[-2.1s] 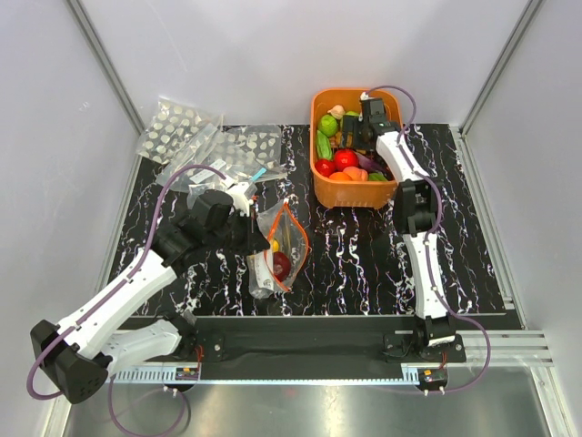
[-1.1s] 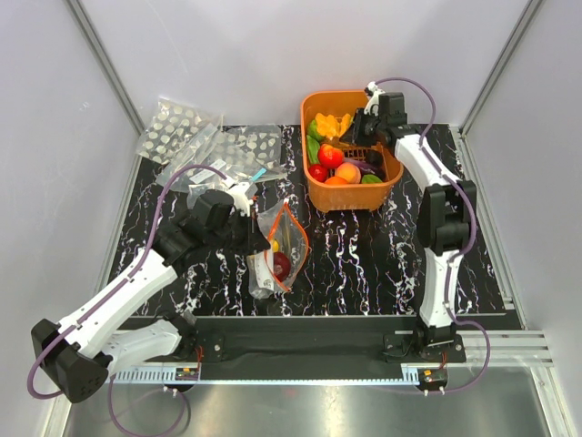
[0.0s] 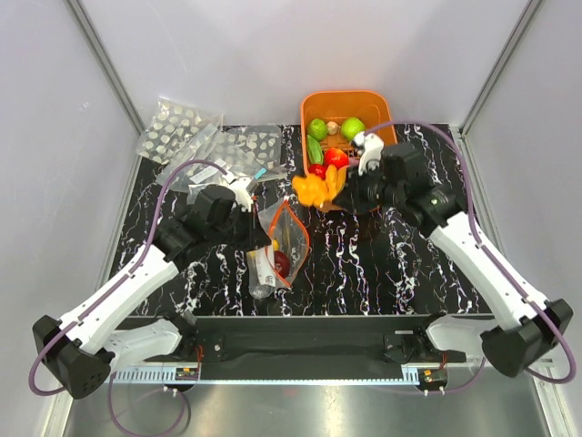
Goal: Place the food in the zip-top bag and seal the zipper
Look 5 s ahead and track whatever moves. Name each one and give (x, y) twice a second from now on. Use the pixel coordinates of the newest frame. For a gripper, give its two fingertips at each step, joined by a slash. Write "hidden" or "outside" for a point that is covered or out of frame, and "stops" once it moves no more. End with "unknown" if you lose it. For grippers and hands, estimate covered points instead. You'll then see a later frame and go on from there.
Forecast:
clear zip-top bag with orange zipper: (276, 249) (276, 247) (273, 246) (274, 247) (273, 248) (271, 248) (271, 248) (275, 227) (255, 223) (263, 228) (261, 227)
yellow-orange ginger root: (319, 188) (304, 237) (285, 227) (285, 242) (280, 248) (278, 249) (277, 250) (279, 232) (252, 225) (259, 230) (260, 230)
dark red apple: (279, 264) (278, 262) (275, 261) (275, 262) (273, 264) (272, 264) (271, 264) (276, 249) (253, 239) (259, 245) (260, 246)
yellow lemon-like fruit: (268, 246) (260, 248) (254, 249) (254, 249) (253, 249) (253, 249) (254, 248) (279, 225) (243, 223) (250, 226) (252, 225)
robot's left gripper: (270, 240)/(270, 240) (273, 233)/(273, 233) (273, 237)/(274, 237) (272, 236)/(272, 236) (269, 237)/(269, 237) (267, 237)/(267, 237) (263, 240)/(263, 240) (255, 223)/(255, 223) (222, 209)/(222, 209) (238, 215)/(238, 215) (245, 215)/(245, 215)
robot's right gripper: (336, 200)/(339, 199) (325, 250)/(327, 248) (299, 231)/(303, 229) (278, 242)/(298, 232) (288, 231)/(301, 226) (298, 245)/(310, 240) (305, 246)/(305, 246) (296, 217)/(296, 217) (293, 211)/(293, 211) (299, 212)/(318, 205) (332, 153)/(358, 151)

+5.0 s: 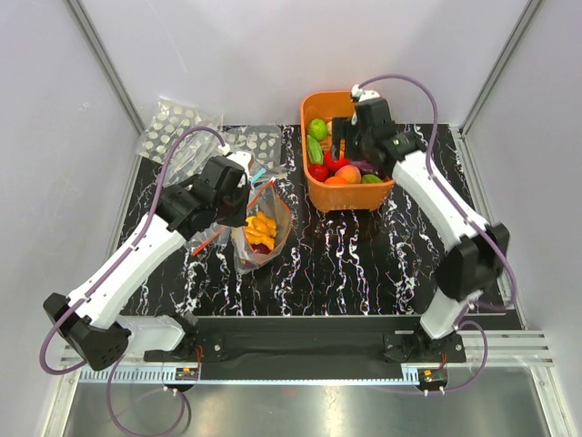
smooth green apple: (353, 129) (352, 131) (352, 139) (351, 139) (350, 138) (350, 137) (350, 136) (351, 134) (355, 130) (344, 137) (296, 206)
robot's left gripper: (245, 215)/(245, 215) (245, 217)/(245, 217) (245, 219)/(245, 219) (244, 219)/(244, 219) (245, 218)/(245, 218) (248, 219)/(248, 219) (248, 219)/(248, 219) (248, 219)/(248, 219) (248, 219)/(248, 219) (250, 222)/(250, 222) (256, 224)/(256, 224)
robot's right gripper: (332, 153)/(358, 151) (347, 182)/(360, 181) (351, 207)/(362, 205) (342, 203)/(356, 200) (332, 149)/(361, 147) (338, 137)/(364, 138) (340, 141)/(365, 145) (341, 135)/(361, 140) (345, 133)/(368, 136) (329, 140)/(353, 138) (282, 218)/(302, 206)

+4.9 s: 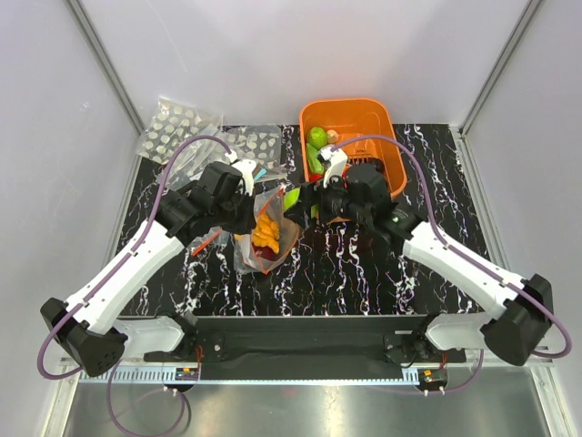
smooth green apple: (299, 203) (274, 228) (277, 247) stops
small garlic bulb: (332, 137) (332, 137) (332, 137) (332, 137) (332, 137) (332, 137) (332, 137) (330, 136) (335, 141) (332, 145) (288, 189)
robot's right gripper: (286, 213)/(307, 201) (263, 236)/(285, 225) (261, 231)/(286, 219) (284, 207)/(309, 199) (334, 147)/(348, 148) (338, 128)/(348, 130) (329, 137)/(338, 140) (332, 134)/(334, 134) (339, 143)/(339, 143) (340, 144)/(340, 144) (297, 196)/(297, 196)

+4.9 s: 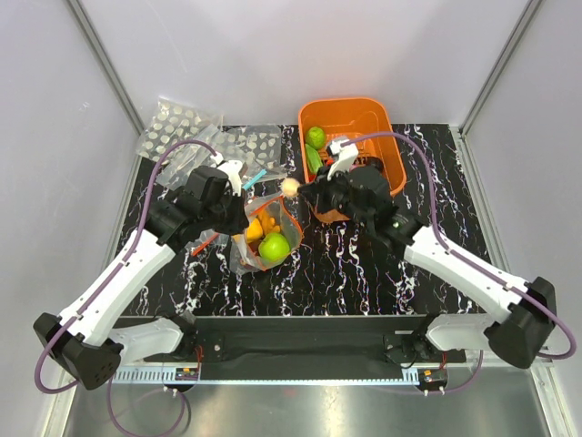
yellow-orange ginger root: (268, 228) (269, 228) (270, 229) (270, 229) (276, 228) (280, 232) stops
small garlic bulb: (290, 188) (277, 201) (263, 214) (260, 217) (266, 215) (271, 217) (274, 219) (272, 219) stops
dark red apple: (260, 248) (259, 248) (258, 249) (257, 249) (259, 255) (274, 263) (286, 268) stops
yellow lemon-like fruit: (251, 230) (251, 231) (251, 231) (251, 231) (257, 233) (268, 236) stops
robot's right gripper: (301, 188)/(301, 188) (278, 230)/(279, 229) (285, 236)/(299, 229) (292, 240)/(307, 235) (294, 237)/(294, 237) (284, 219)/(284, 219) (288, 207)/(313, 199) (322, 143)/(347, 146) (315, 124)/(334, 138) (316, 129)/(324, 140) (323, 130)/(333, 140)

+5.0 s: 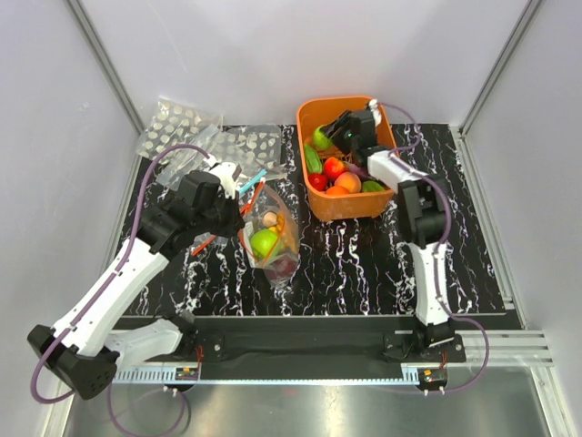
clear zip-top bag with orange zipper: (271, 234) (271, 234) (273, 235) (274, 236) (275, 238) (277, 239) (290, 242) (293, 244) stops
yellow-orange ginger root: (282, 232) (282, 232) (283, 233) (282, 233) (282, 232) (284, 233) (298, 240) (302, 242) (298, 240) (300, 241) (303, 243)
smooth green apple: (265, 244) (265, 244) (266, 244) (266, 243) (265, 243) (267, 244) (281, 246) (283, 247) (275, 247) (275, 248) hidden
bumpy green round fruit: (323, 137) (316, 140) (277, 204) (280, 237) (288, 245) (292, 247) (306, 253) (308, 258) (299, 260) stops
dark red apple: (284, 266) (284, 266) (285, 267) (284, 267) (279, 269) (281, 270) (298, 275) (295, 277) (277, 275) stops
yellow lemon-like fruit: (272, 236) (272, 236) (273, 237) (272, 237) (271, 237) (274, 237) (289, 240) (298, 241) hidden hidden hidden
robot's left gripper: (243, 223)/(243, 223) (244, 223)/(244, 223) (247, 224)/(247, 224) (247, 223)/(247, 223) (246, 223)/(246, 223) (247, 224)/(247, 224) (256, 226)/(256, 226) (291, 229)/(291, 229) (289, 227)/(289, 227) (278, 228)/(289, 234) (273, 226)/(287, 233)
robot's right gripper: (323, 130)/(333, 140) (319, 129)/(332, 131) (270, 203)/(283, 194) (263, 225)/(282, 210) (275, 207)/(291, 198) (289, 218)/(302, 211) (299, 224)/(299, 224) (298, 231)/(298, 231) (289, 231)/(307, 229) (296, 222)/(322, 223) (297, 221)/(324, 224)

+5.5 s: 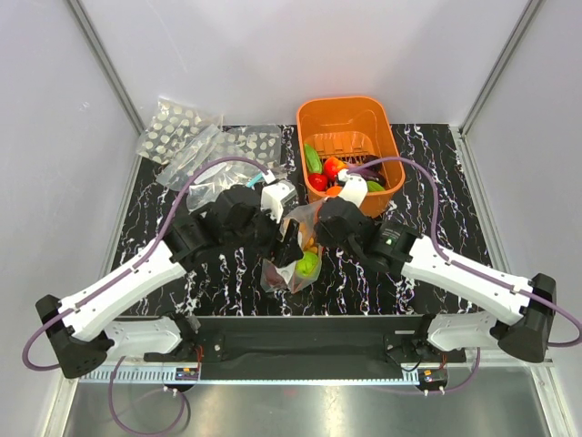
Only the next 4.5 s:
clear zip-top bag with orange zipper: (293, 249) (292, 249) (292, 249) (293, 249) (290, 246) (281, 248) (280, 249) (276, 247) (273, 247) (267, 244)
yellow-orange ginger root: (307, 245) (305, 242) (306, 241) (307, 242) (303, 240) (298, 241) (298, 243) (296, 243) (302, 253) (289, 265)
smooth green apple: hidden hidden hidden hidden hidden (270, 246) (269, 247) (266, 246) (268, 242) (257, 239)
bumpy green round fruit: (306, 264) (305, 264) (304, 263) (305, 262) (298, 263) (292, 261) (290, 262) (286, 259) (278, 263) (257, 262)
dark red apple: (276, 276) (275, 275) (275, 275) (275, 276) (274, 275) (272, 275) (270, 276) (269, 277) (261, 272) (242, 268)
yellow lemon-like fruit: hidden hidden hidden hidden (290, 243) (283, 242) (282, 243) (280, 242) (286, 245) (276, 252)
robot's left gripper: (283, 237)/(303, 254) (286, 240)/(310, 260) (289, 239)/(315, 259) (300, 252)/(301, 252) (285, 251)/(285, 251) (264, 261)/(264, 261) (262, 262)/(262, 262) (254, 256)/(255, 256) (247, 245)/(247, 245) (238, 224)/(238, 224)
robot's right gripper: (316, 226)/(316, 226) (311, 221)/(311, 221) (307, 216)/(307, 216) (306, 212)/(310, 212) (327, 190)/(335, 191) (314, 222)/(327, 215) (297, 215)/(307, 195) (289, 208)/(290, 204) (296, 217)/(296, 217) (295, 248)/(301, 235)

